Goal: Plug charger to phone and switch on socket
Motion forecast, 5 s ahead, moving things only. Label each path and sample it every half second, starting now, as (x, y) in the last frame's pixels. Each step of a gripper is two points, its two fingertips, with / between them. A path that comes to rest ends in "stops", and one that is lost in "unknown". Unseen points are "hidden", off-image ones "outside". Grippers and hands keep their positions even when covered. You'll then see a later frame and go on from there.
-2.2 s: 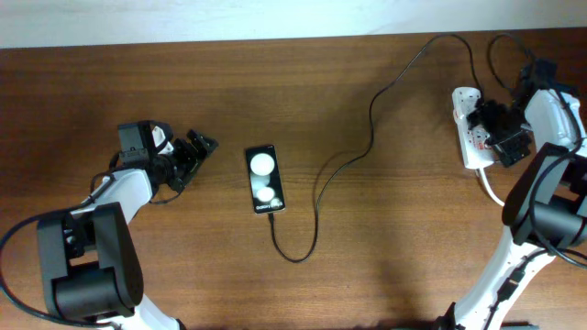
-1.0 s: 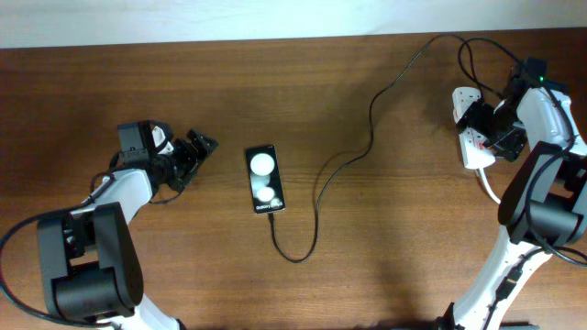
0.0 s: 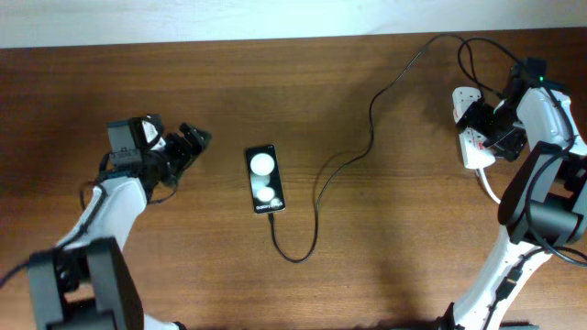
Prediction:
robot's left gripper: (188, 162)/(209, 136) (180, 147)/(203, 122) (180, 148)/(203, 123) (168, 131)/(193, 109) (176, 176)/(205, 169) (175, 186)/(207, 188) (176, 191)/(208, 196) (173, 199)/(207, 207) (177, 211)/(208, 210) (193, 211)/(223, 215) (225, 217)/(253, 230)

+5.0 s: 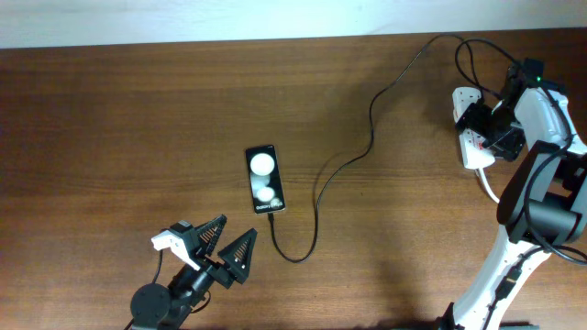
robot's left gripper: (225, 217)/(253, 230) (180, 211)/(214, 206) (164, 210)/(209, 206) (162, 209)/(210, 207) (162, 209)/(210, 207) (162, 209)/(210, 207) (147, 211)/(195, 205) stops
robot's right gripper: (458, 133)/(493, 154) (459, 133)/(493, 154) (458, 133)/(493, 154) (458, 133)/(493, 154) (459, 133)/(493, 154) (459, 133)/(493, 154) (459, 133)/(493, 154) (458, 133)/(493, 154) (458, 133)/(493, 154) (459, 133)/(493, 154) (439, 105)/(476, 124)

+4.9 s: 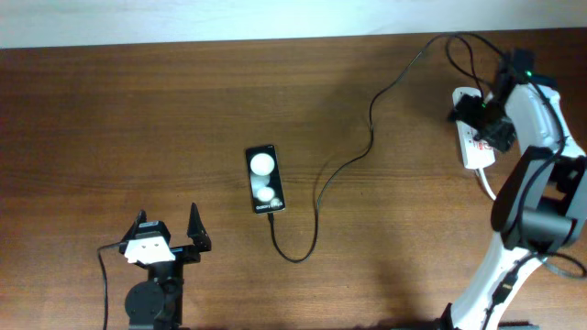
robot's right gripper: (451, 121)/(486, 142) (418, 61)/(465, 77) (448, 53)/(501, 70) (484, 91)/(544, 106) (453, 187)/(506, 199) (443, 251)/(494, 264) (435, 239)/(481, 248) (462, 185)/(510, 181) (425, 194)/(466, 201) (416, 199)/(465, 196) (415, 200)/(465, 196)

